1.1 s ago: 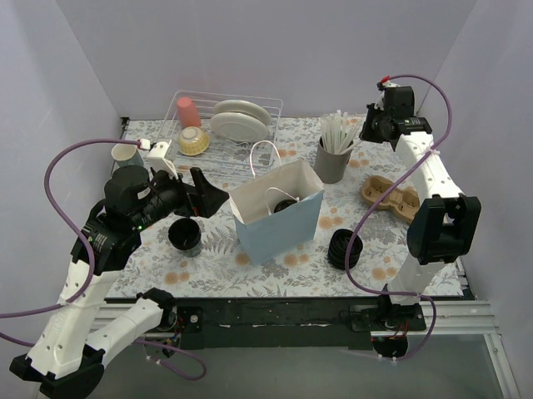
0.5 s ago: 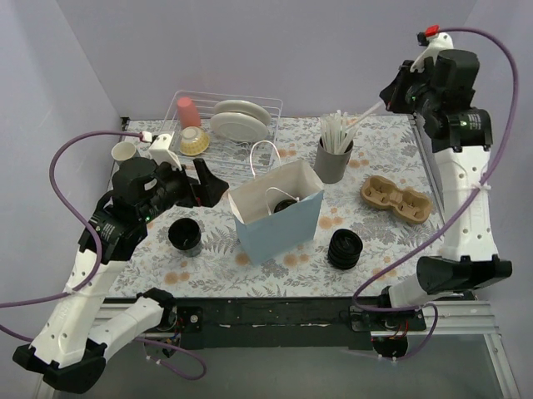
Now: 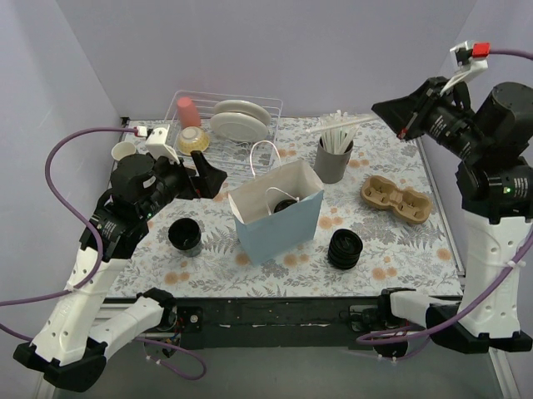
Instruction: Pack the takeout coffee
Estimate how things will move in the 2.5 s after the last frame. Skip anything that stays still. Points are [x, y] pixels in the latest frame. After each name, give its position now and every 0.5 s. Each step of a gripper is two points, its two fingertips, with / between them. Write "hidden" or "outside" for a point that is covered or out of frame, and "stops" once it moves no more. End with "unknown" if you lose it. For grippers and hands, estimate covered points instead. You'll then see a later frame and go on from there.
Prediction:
white wrapped straw: [341, 124] [306, 162] [286, 193] [284, 202] [280, 199] [280, 199]
robot's left gripper: [195, 170]/[226, 172] [197, 169]/[228, 170] [194, 170]/[225, 171] [195, 158]/[225, 163] [199, 156]/[226, 164] [201, 163]/[226, 170]
robot's right gripper: [375, 104]/[375, 104] [353, 140]/[353, 140] [292, 161]/[292, 161] [300, 149]/[326, 146] [336, 166]/[364, 162] [334, 164]/[362, 162]

